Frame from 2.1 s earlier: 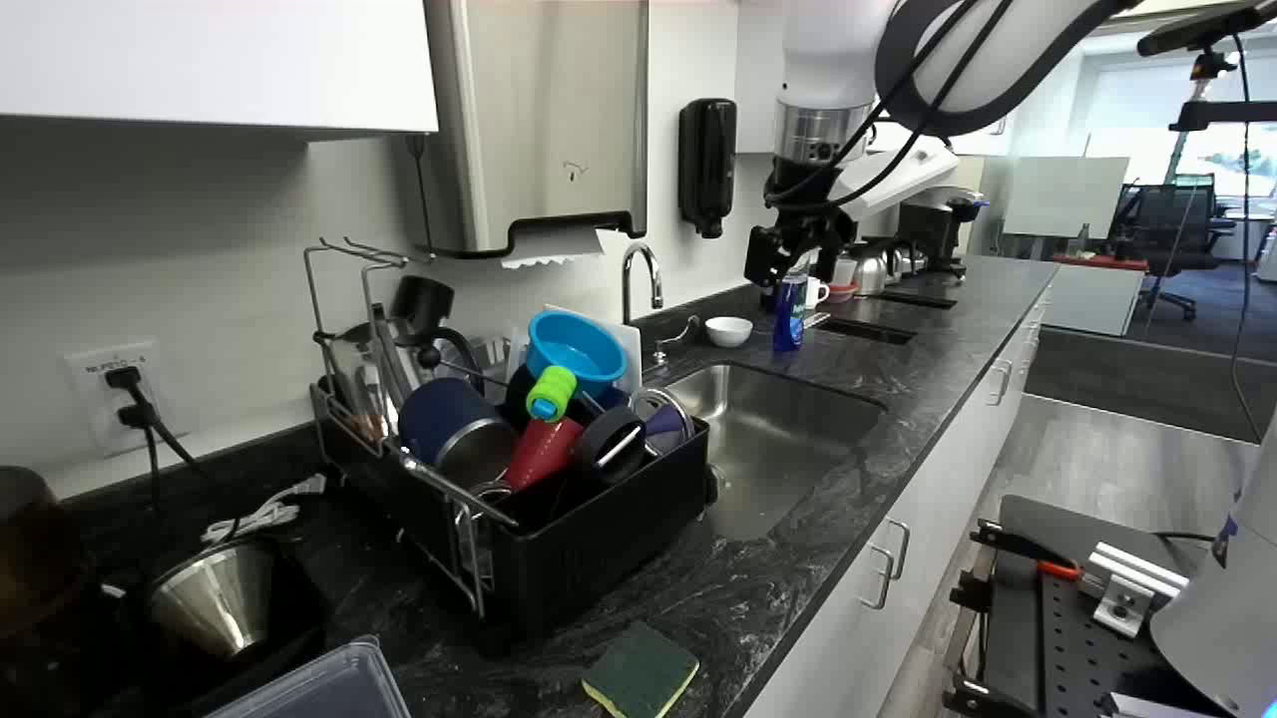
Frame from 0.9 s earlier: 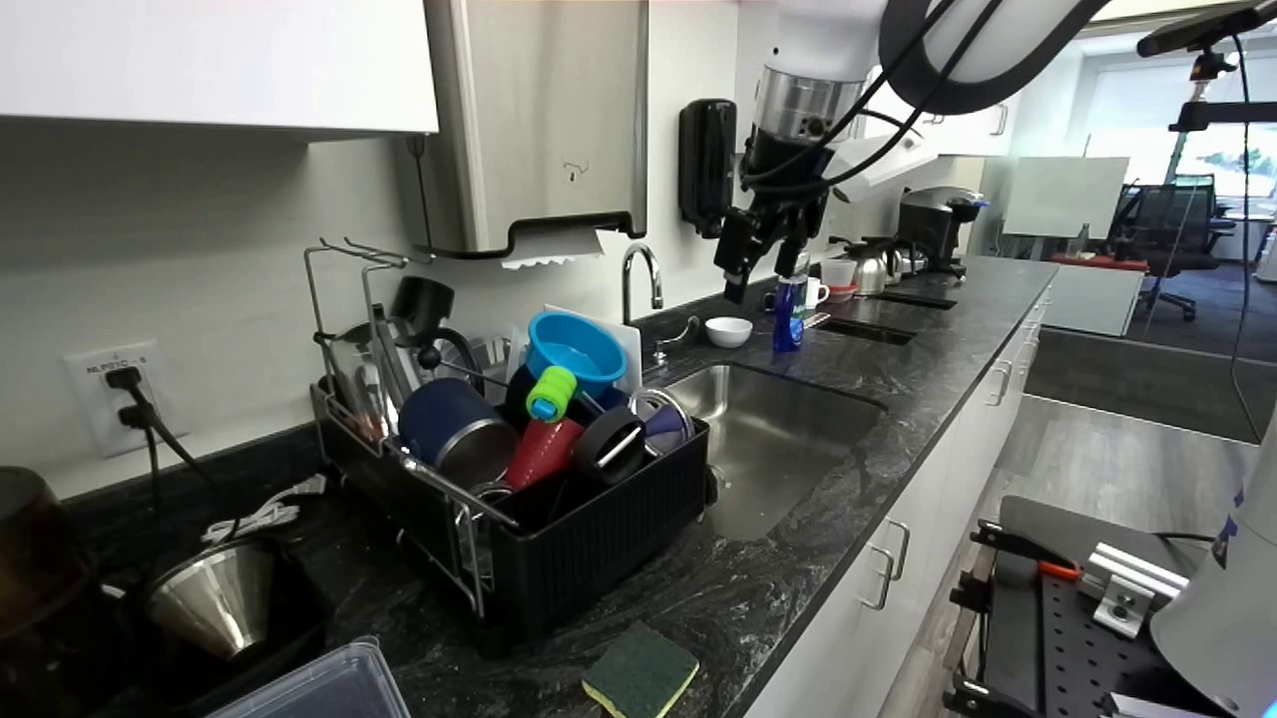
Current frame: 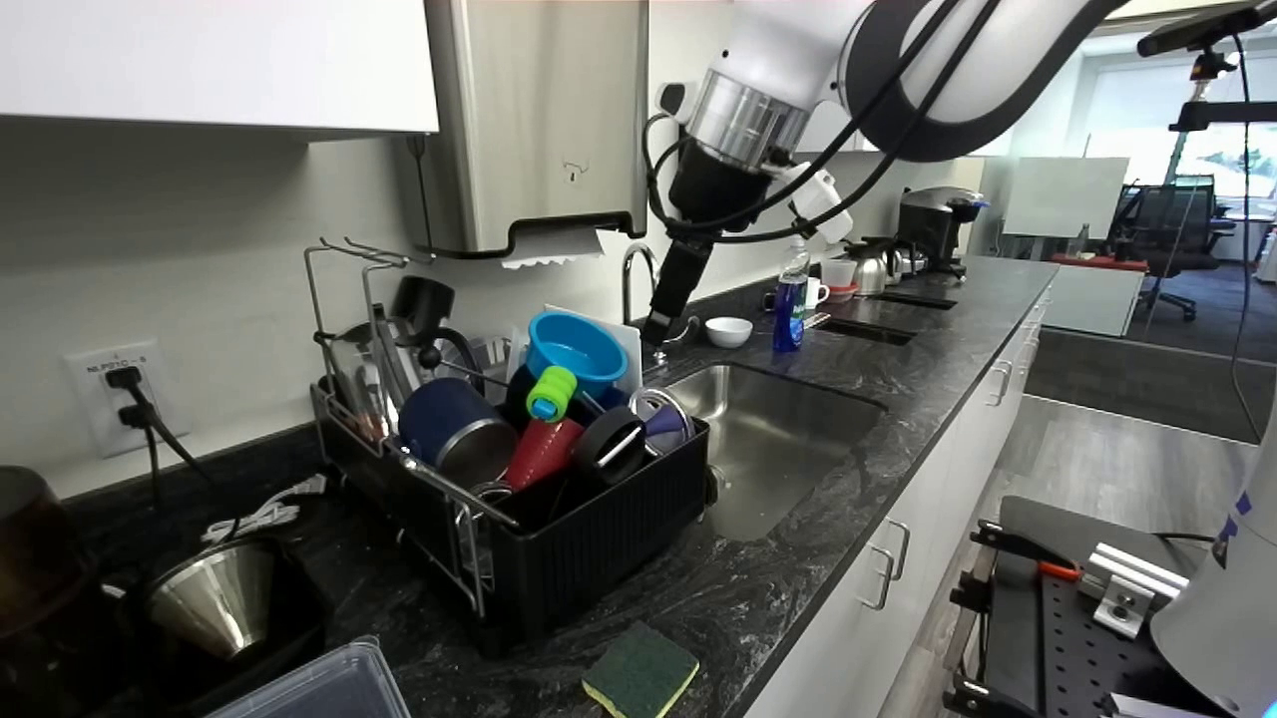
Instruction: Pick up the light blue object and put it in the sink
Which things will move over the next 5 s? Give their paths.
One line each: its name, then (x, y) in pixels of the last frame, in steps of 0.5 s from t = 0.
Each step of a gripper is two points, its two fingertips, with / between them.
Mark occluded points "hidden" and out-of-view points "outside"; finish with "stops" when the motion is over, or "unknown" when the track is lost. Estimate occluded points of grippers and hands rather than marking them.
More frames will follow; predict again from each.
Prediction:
gripper: (662, 301)/(649, 339) (627, 321)/(642, 370) (606, 316)/(645, 373) (603, 311)/(641, 369) (580, 318)/(627, 379) (520, 344)/(587, 410) (491, 343)/(570, 404) (494, 328)/(573, 384) (506, 340)/(583, 392) (513, 357)/(589, 406) (512, 356)/(588, 405)

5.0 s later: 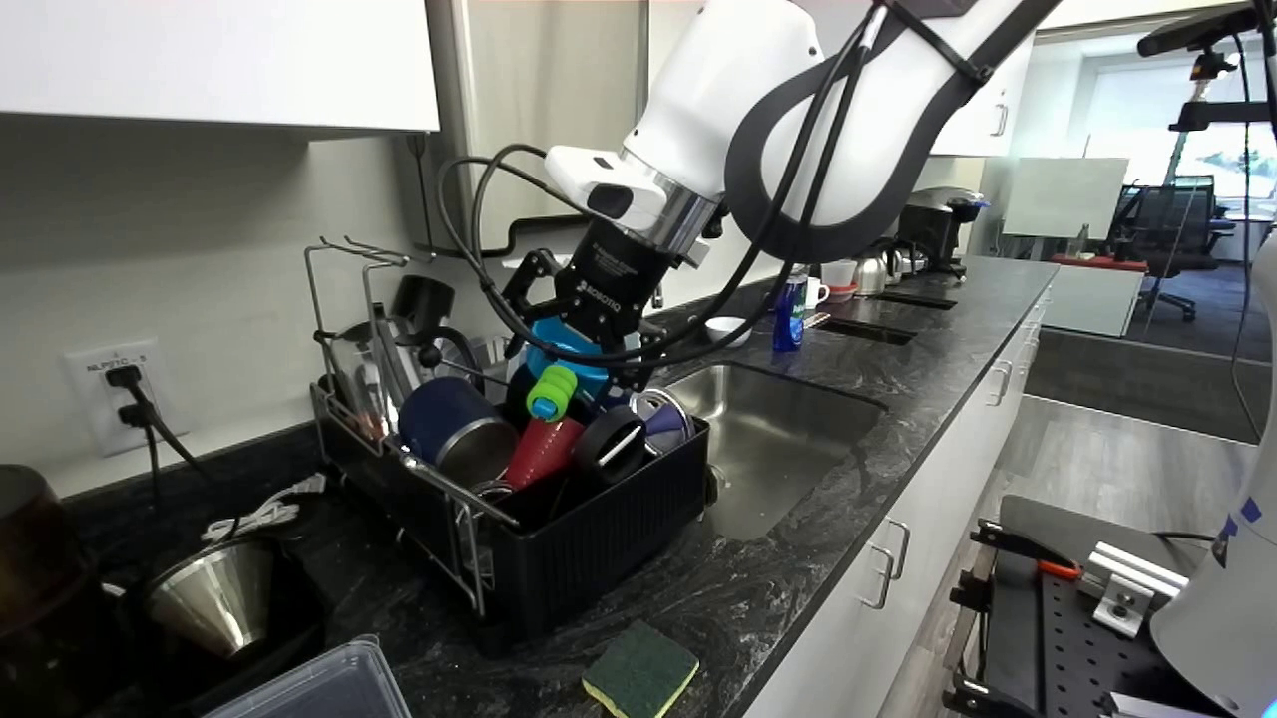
light blue scoop with green handle: (571, 361) (571, 361) (572, 354) (573, 331) (574, 296) (584, 272) (605, 277) (634, 273) (670, 267) (707, 263) (741, 276)
gripper: (512, 356)/(588, 405) (510, 363)/(586, 411) (512, 376)/(574, 415) (522, 387)/(548, 403) (521, 351)/(544, 367) (529, 284)/(552, 303) (544, 305)/(569, 323) (568, 293)/(590, 311) (593, 281)/(610, 299) (630, 258)/(642, 274) (674, 264)/(683, 277)

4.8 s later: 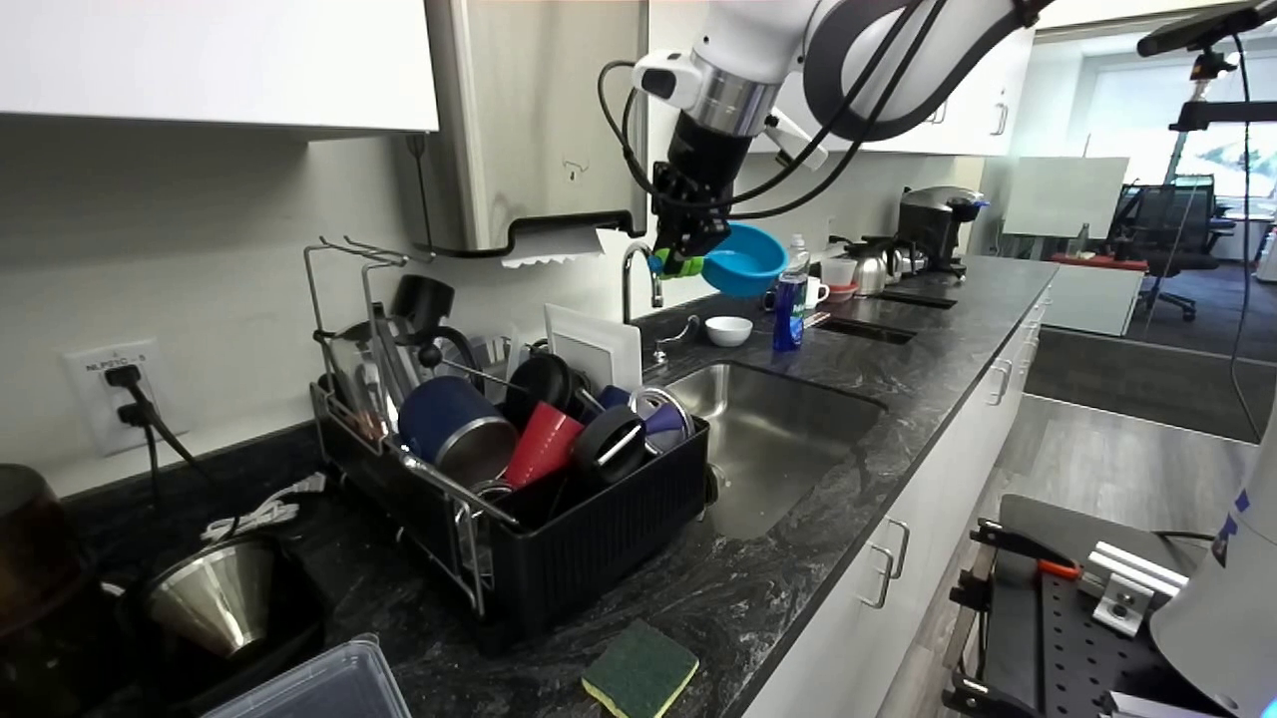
light blue scoop with green handle: (730, 261) (757, 299) (764, 340) (762, 359) (757, 359) (755, 358) (790, 345) (819, 337) (821, 344) (824, 352) (821, 355)
gripper: (657, 256)/(667, 270) (683, 289)/(690, 303) (692, 333)/(696, 346) (691, 346)/(691, 358) (692, 343)/(688, 354) (689, 335)/(684, 346) (719, 320)/(713, 330) (761, 310)/(754, 319) (773, 323)/(764, 330) stops

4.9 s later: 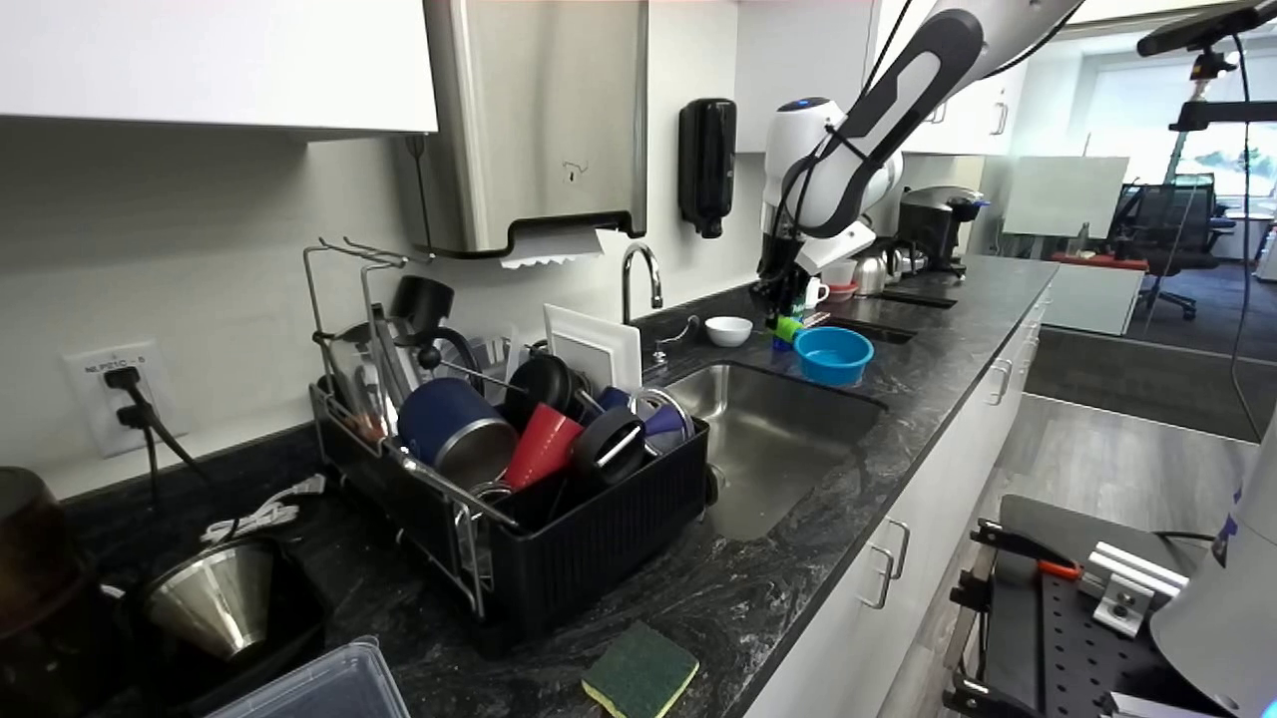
light blue scoop with green handle: (826, 351) (807, 364) (798, 368) (790, 371) (786, 373) (785, 374) (779, 382) (782, 401) (785, 418) (782, 429) (777, 437)
gripper: (782, 320)/(772, 326) (772, 332)/(761, 338) (766, 349)/(756, 354) (756, 344)/(745, 349) (755, 344)/(745, 349) (755, 343)/(745, 348) (751, 352)/(741, 356) (756, 370)/(746, 375) (764, 395)/(753, 400) (750, 401)/(741, 406) (740, 411)/(731, 417)

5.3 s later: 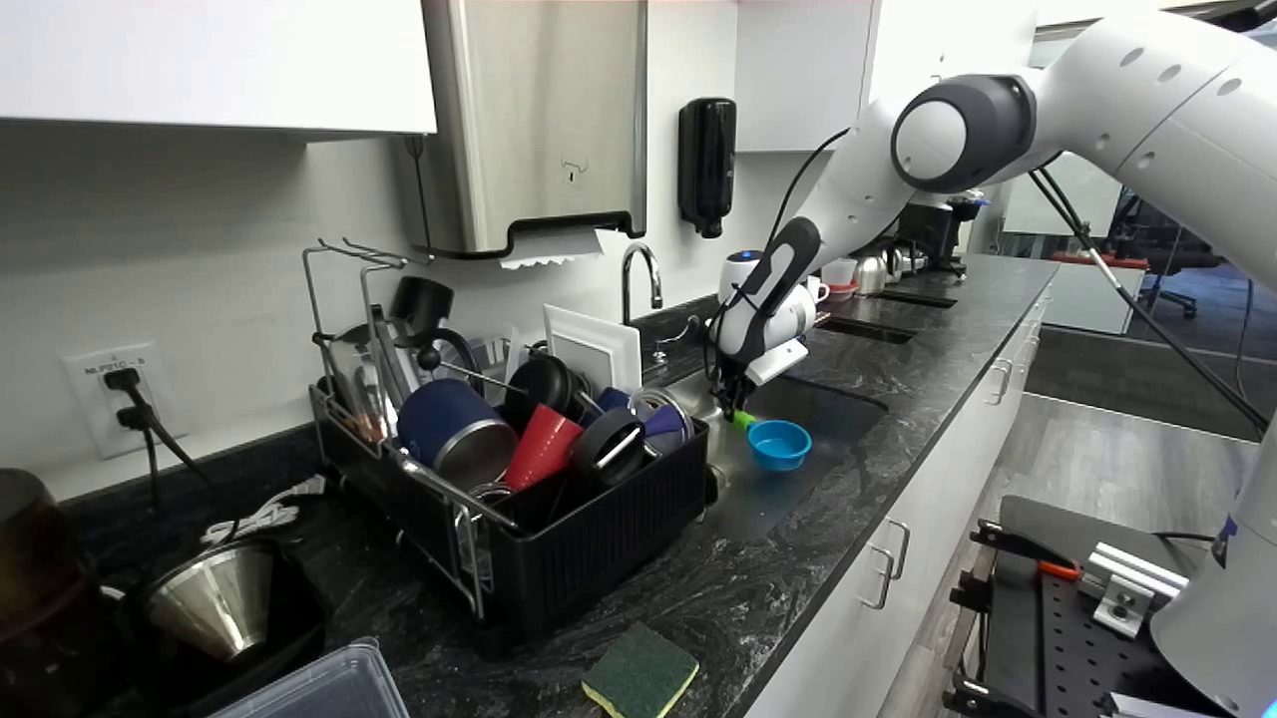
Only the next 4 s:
gripper: (738, 413)/(730, 419) (742, 419)/(734, 425) (744, 422)/(736, 429) (755, 416)/(736, 432) (761, 392)/(735, 412) (776, 370)/(751, 391) (799, 346)/(774, 370) (788, 352)/(769, 377) (784, 371)/(773, 397)

